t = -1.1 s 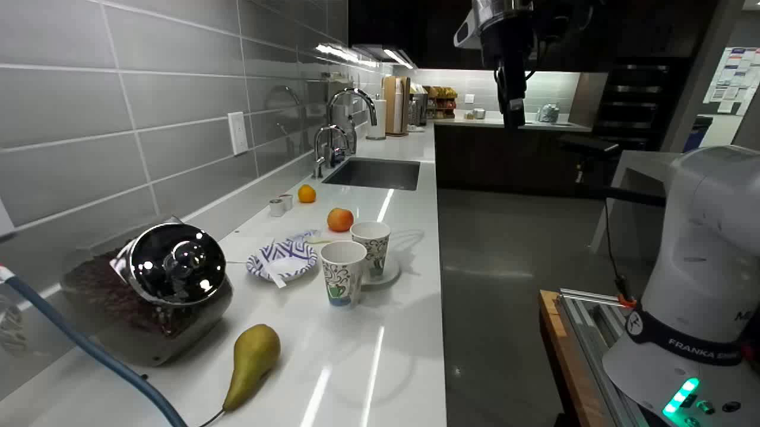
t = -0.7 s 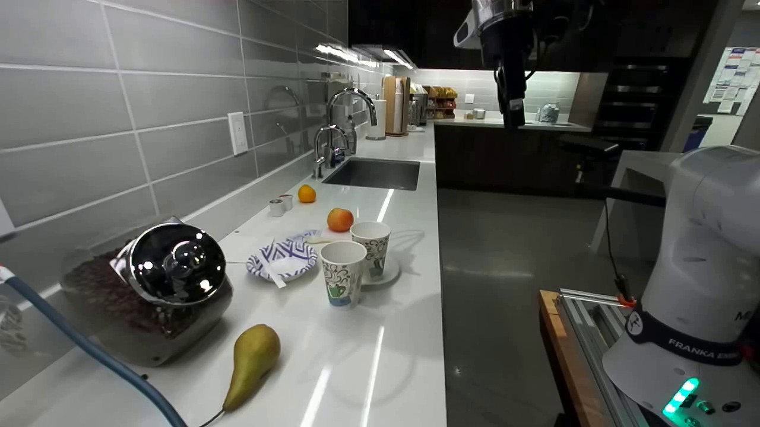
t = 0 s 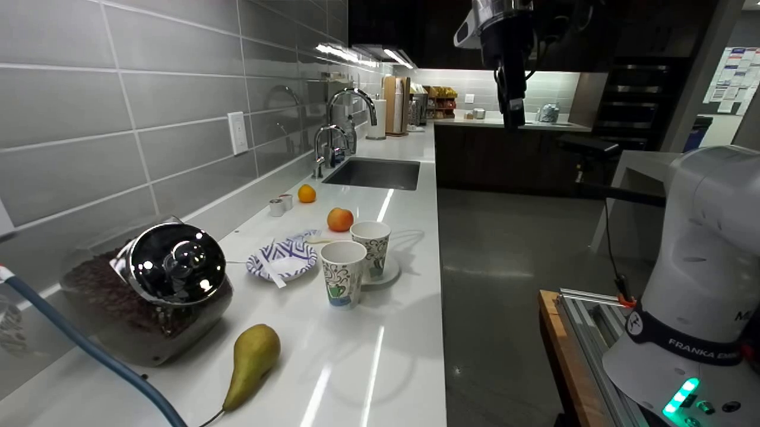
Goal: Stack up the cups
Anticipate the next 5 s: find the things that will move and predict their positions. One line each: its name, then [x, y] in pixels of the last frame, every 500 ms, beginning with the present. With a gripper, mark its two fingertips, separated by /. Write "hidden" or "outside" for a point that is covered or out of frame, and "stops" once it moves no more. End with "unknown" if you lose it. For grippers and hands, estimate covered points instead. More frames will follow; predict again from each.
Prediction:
patterned paper cup: [343, 274] [343, 274] [343, 274] [343, 274] [343, 274] [343, 274] [343, 274] [342, 274] [341, 275] [340, 276] [340, 250]
gripper: [512, 133]/[516, 127] [502, 140]/[506, 136] [462, 164]/[473, 171] [413, 184]/[429, 200] [380, 208]/[393, 228] [375, 217]/[388, 238] [366, 230]/[379, 254] [353, 248]/[362, 267] [346, 265]/[351, 276] [346, 271]/[346, 273] [338, 252]/[339, 253]

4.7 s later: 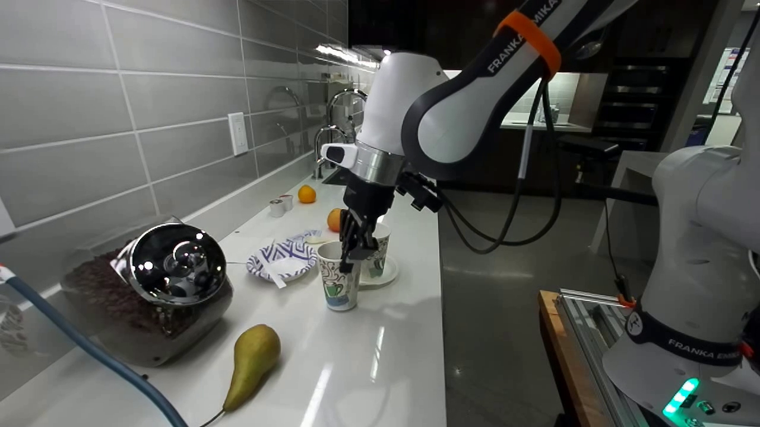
patterned paper cup: [340, 276] [340, 237] [344, 199] [376, 174] [391, 180] [386, 191] [379, 199] [374, 214] [370, 246] stops
gripper: [344, 269]/[344, 270] [334, 236]/[335, 237] [341, 188]/[341, 189] [375, 165]/[374, 166] [387, 168]/[387, 169] [383, 180]/[383, 181] [374, 189]/[374, 190] [373, 196]/[373, 197] [374, 196]/[372, 203] [373, 187]/[371, 205] [396, 160]/[384, 179]

